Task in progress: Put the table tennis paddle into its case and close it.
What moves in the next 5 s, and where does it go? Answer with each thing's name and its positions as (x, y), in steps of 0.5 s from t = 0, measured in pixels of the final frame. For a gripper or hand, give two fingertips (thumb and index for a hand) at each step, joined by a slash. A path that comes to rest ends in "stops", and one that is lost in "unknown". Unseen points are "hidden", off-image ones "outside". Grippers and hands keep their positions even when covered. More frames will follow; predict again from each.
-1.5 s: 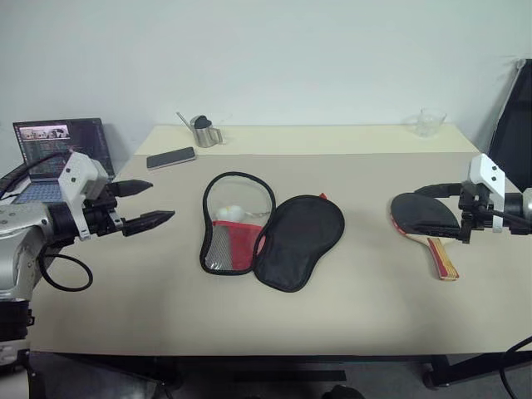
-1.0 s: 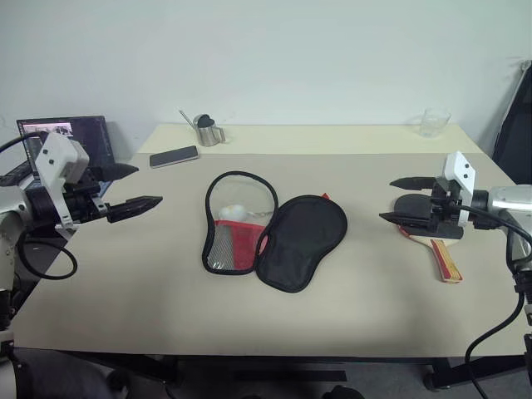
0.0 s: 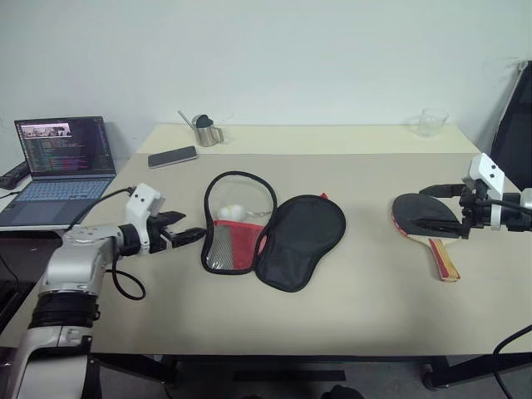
red and black paddle case: (269, 233) (270, 224) (272, 215) (269, 200) (269, 185) (285, 185) (298, 193) (289, 202) (286, 204) stops
white plush zipper charm: (231, 214) (231, 213) (232, 213) (232, 206) (237, 194) (243, 191) stops
left gripper: (186, 215)/(207, 231) (204, 215)/(218, 226) (221, 215)/(229, 220) (232, 207)/(236, 209) (240, 194)/(244, 196) (262, 194)/(267, 196) (274, 201)/(279, 203) (252, 209)/(260, 213) (245, 208)/(261, 218) (246, 203)/(260, 221) (247, 198)/(258, 224)
right gripper: (419, 192)/(411, 222) (420, 193)/(413, 224) (421, 195)/(415, 226) (421, 194)/(415, 226) (414, 189)/(409, 221) (412, 188)/(406, 220) (410, 189)/(404, 220) (408, 191)/(401, 222) (409, 200)/(397, 226) (429, 221)/(409, 238) (449, 243)/(421, 249)

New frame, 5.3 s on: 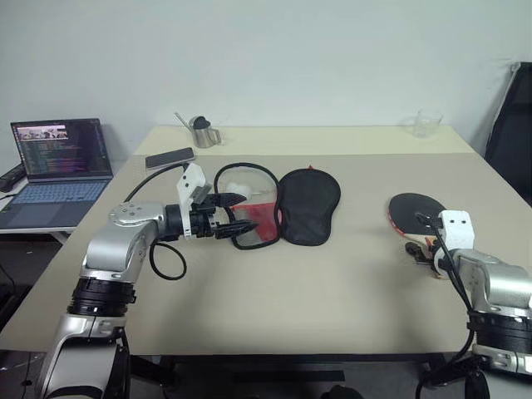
red and black paddle case: (278, 204) (277, 206) (269, 206) (263, 206) (261, 205) (261, 205) (261, 205) (262, 205) (265, 205) (267, 205) (270, 204)
table tennis paddle: (421, 227) (418, 218) (343, 150) (310, 170) (293, 185) (288, 186) (291, 187) (295, 191) (298, 194) (301, 197) (304, 198)
white plush zipper charm: (238, 191) (238, 193) (231, 193) (225, 193) (222, 193) (222, 193) (222, 193) (223, 193) (225, 192) (227, 192) (229, 192)
left gripper: (247, 198)/(258, 224) (234, 197)/(249, 223) (204, 202)/(222, 226) (204, 211)/(223, 234) (205, 217)/(224, 240) (205, 219)/(224, 242) (204, 220)/(224, 242) (196, 217)/(217, 237) (184, 210)/(207, 228) (172, 204)/(197, 218) (187, 209)/(205, 216)
right gripper: (440, 241)/(407, 246) (427, 238)/(416, 239) (355, 173)/(343, 175) (321, 189)/(311, 191) (306, 205)/(296, 206) (303, 207)/(293, 208) (305, 208)/(295, 210) (314, 204)/(301, 208) (326, 196)/(309, 203) (338, 187)/(318, 198) (333, 201)/(321, 226)

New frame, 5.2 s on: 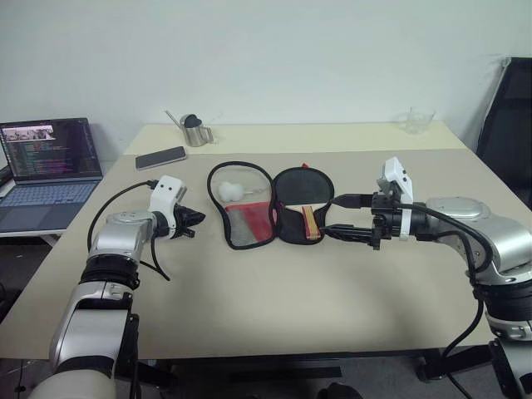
red and black paddle case: (271, 204) (278, 199) (304, 203) (304, 203) (300, 203) (295, 203) (291, 203) (286, 204) (283, 205) stops
table tennis paddle: (305, 198) (307, 198) (307, 198) (307, 198) (303, 198) (296, 199) (293, 199) (287, 200) (285, 201) stops
white plush zipper charm: (231, 191) (233, 191) (233, 191) (234, 191) (230, 192) (227, 193) (226, 194) (220, 195) stops
left gripper: (191, 212)/(205, 216) (233, 203)/(242, 209) (313, 188)/(323, 190) (243, 181)/(256, 194) (190, 224)/(210, 246) (204, 226)/(221, 251) stops
right gripper: (329, 200)/(319, 229) (339, 196)/(327, 224) (379, 169)/(360, 194) (342, 203)/(338, 205) (316, 217)/(318, 224) (299, 216)/(309, 231) (301, 215)/(315, 231) (293, 214)/(304, 232) (286, 214)/(297, 233) (286, 226)/(291, 235) (286, 229)/(289, 235)

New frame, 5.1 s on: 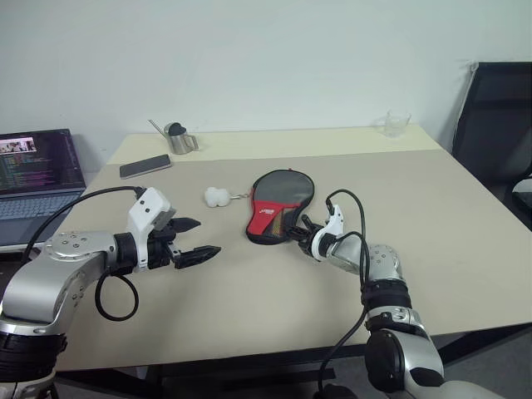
red and black paddle case: (280, 205) (290, 223) (298, 252) (304, 270) (304, 281) (304, 284) (303, 284) (304, 283) (306, 283) (303, 282) (300, 281)
table tennis paddle: (282, 201) (292, 218) (300, 245) (305, 261) (304, 271) (305, 273) (304, 273) (305, 272) (307, 273) (304, 272) (300, 271)
white plush zipper charm: (217, 197) (231, 195) (246, 200) (250, 212) (252, 218) (249, 220) (249, 220) (251, 219) (257, 220) (264, 224) (267, 226)
left gripper: (201, 224)/(221, 249) (207, 224)/(226, 249) (214, 222)/(231, 248) (218, 223)/(235, 249) (218, 223)/(234, 249) (218, 222)/(234, 248) (219, 211)/(238, 234) (225, 201)/(247, 216) (241, 213)/(262, 224) (259, 221)/(276, 231) (263, 224)/(274, 231)
right gripper: (286, 229)/(289, 235) (300, 253)/(301, 258) (323, 286)/(324, 291) (334, 308)/(335, 313) (335, 321)/(336, 326) (336, 324)/(340, 328) (334, 273)/(329, 284) (310, 220)/(291, 238) (294, 245)/(276, 257) (293, 249)/(274, 262) (292, 252)/(274, 267)

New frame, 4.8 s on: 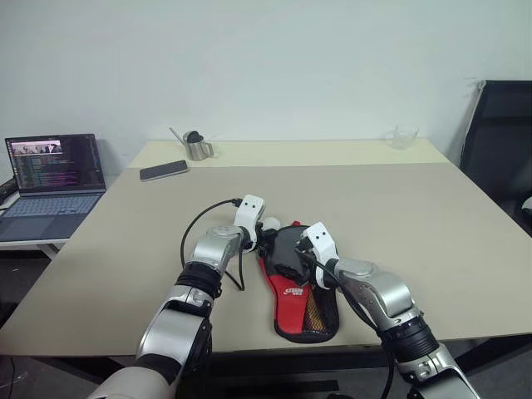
white plush zipper charm: (270, 227) (263, 224) (269, 204) hidden hidden hidden hidden hidden hidden (331, 221) (328, 221)
round white device with black dots: hidden hidden hidden (35, 185) (51, 206) (65, 241) (64, 272) (53, 279) hidden hidden hidden
left gripper: (264, 225)/(278, 234) (260, 223)/(267, 228) (267, 206)/(272, 209) (276, 205)/(280, 208) (295, 217)/(298, 220) (315, 228)/(319, 231) (325, 234)/(328, 237) (328, 235)/(331, 238) (328, 231)/(334, 237) (325, 207)/(337, 222) (288, 183)/(303, 206)
right gripper: (293, 252)/(274, 267) (292, 252)/(273, 267) (291, 253)/(272, 268) (289, 259)/(271, 277) (289, 262)/(272, 282) (290, 262)/(274, 283) (292, 264)/(276, 284) (292, 263)/(276, 284) (289, 262)/(273, 283) stops
human hand: outside outside outside (38, 199)/(30, 165) (49, 227)/(61, 188) (54, 268)/(93, 231) (43, 301)/(109, 254) (26, 308)/(106, 255) (7, 277)/(58, 238) outside outside

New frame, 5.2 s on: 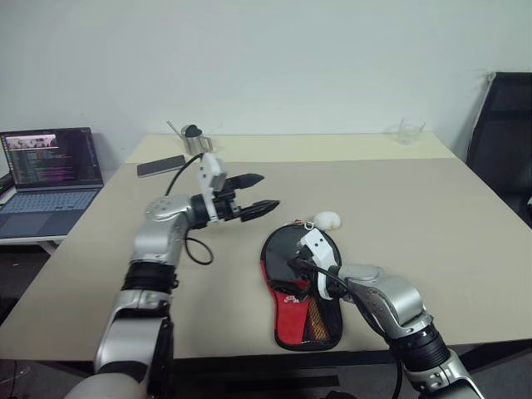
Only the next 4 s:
red and black paddle case: (303, 284) (303, 284) (304, 284) (308, 283) (311, 284) (310, 284) (312, 284) (314, 285) (317, 285)
table tennis paddle: (303, 274) (304, 274) (305, 274) (309, 273) (311, 274) (311, 274) (312, 274) (315, 275) (318, 275)
white plush zipper charm: (327, 220) (328, 220) (329, 219) (333, 218) (333, 218) (331, 218) (341, 221) (358, 224) (376, 228)
left gripper: (264, 177)/(279, 202) (268, 198)/(283, 225) (281, 215)/(297, 242) (296, 229)/(312, 254) (306, 241)/(323, 261) (307, 242)/(324, 262) (309, 242)/(326, 263) (311, 243)/(328, 264) (314, 244)/(330, 265)
right gripper: (288, 262)/(268, 283) (313, 245)/(295, 267) (345, 224)/(328, 248) (354, 193)/(333, 207) (342, 202)/(323, 207) (324, 222)/(317, 218) (333, 228)/(330, 225) (355, 230)/(352, 230) (377, 233)/(373, 234)

